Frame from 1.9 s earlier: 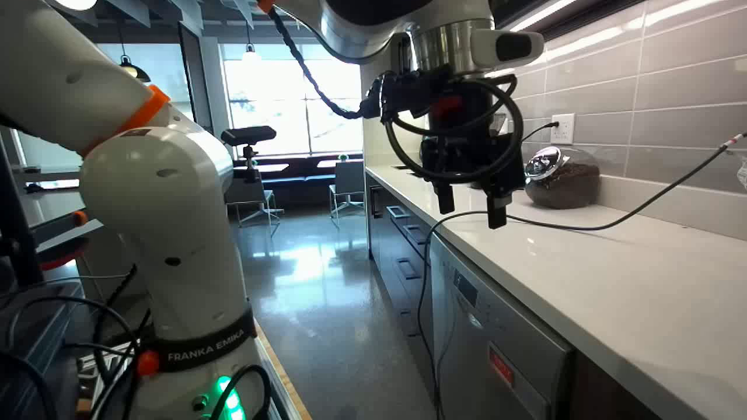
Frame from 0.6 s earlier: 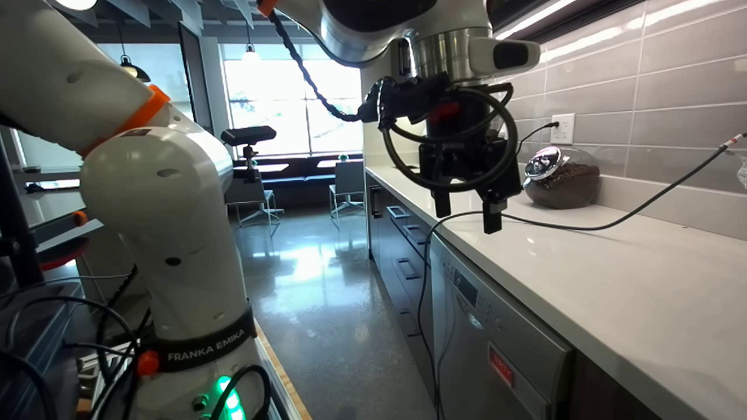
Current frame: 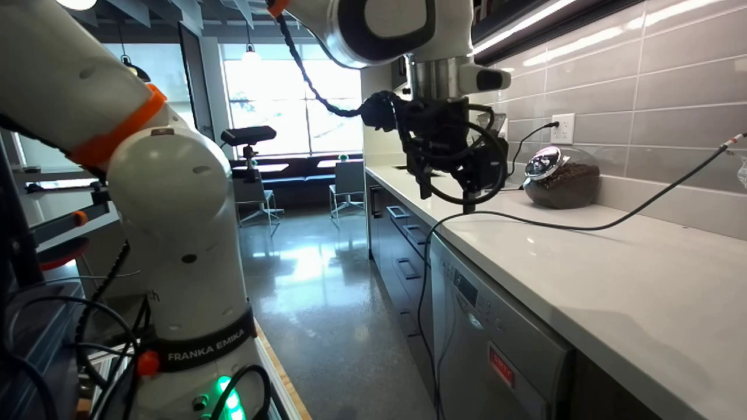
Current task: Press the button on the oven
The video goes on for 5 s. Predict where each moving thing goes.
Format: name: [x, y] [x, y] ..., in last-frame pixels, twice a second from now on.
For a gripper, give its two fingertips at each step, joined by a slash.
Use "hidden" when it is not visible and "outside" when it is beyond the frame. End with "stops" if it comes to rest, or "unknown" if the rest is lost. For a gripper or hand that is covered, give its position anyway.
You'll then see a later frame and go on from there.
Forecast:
gripper: [472, 212]/[430, 200] [436, 215]/[399, 201] [437, 217]/[399, 203] [416, 225]/[382, 208] [429, 222]/[397, 210] [425, 232]/[396, 222] [409, 251]/[383, 237] [410, 254]/[383, 240] [410, 253]/[385, 237] [416, 256]/[393, 242] [422, 263]/[400, 252]

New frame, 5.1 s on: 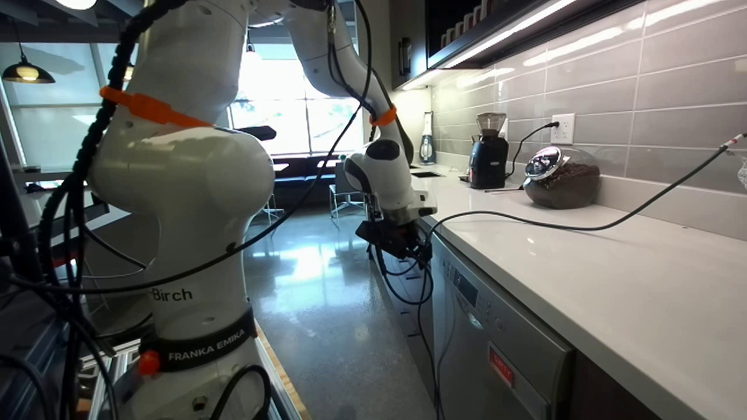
gripper: [423, 268]/[404, 258] [432, 274]/[428, 272] [434, 283]/[434, 283] [437, 284]/[437, 283] [439, 285]/[439, 284] [442, 283]/[442, 283] [445, 282]/[445, 281] stops

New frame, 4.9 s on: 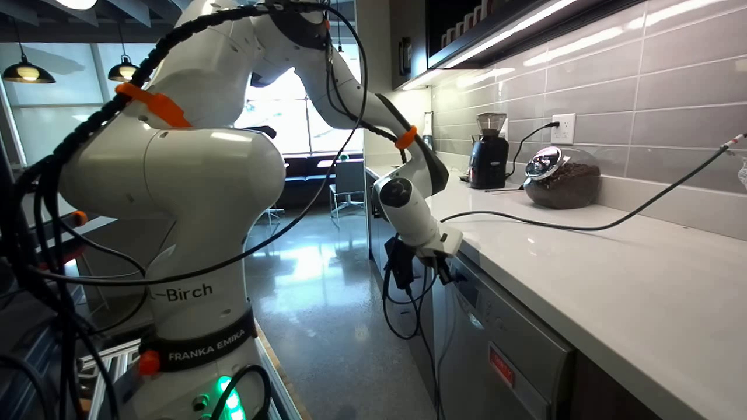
gripper: [448, 280]/[448, 280] [448, 281]/[448, 280] [448, 281]/[448, 281] [447, 281]/[447, 281] [451, 292]/[446, 285] [453, 304]/[436, 287] [446, 307]/[423, 289] [444, 307]/[421, 290] [448, 292]/[424, 278] [450, 273]/[425, 261] [449, 258]/[424, 249]

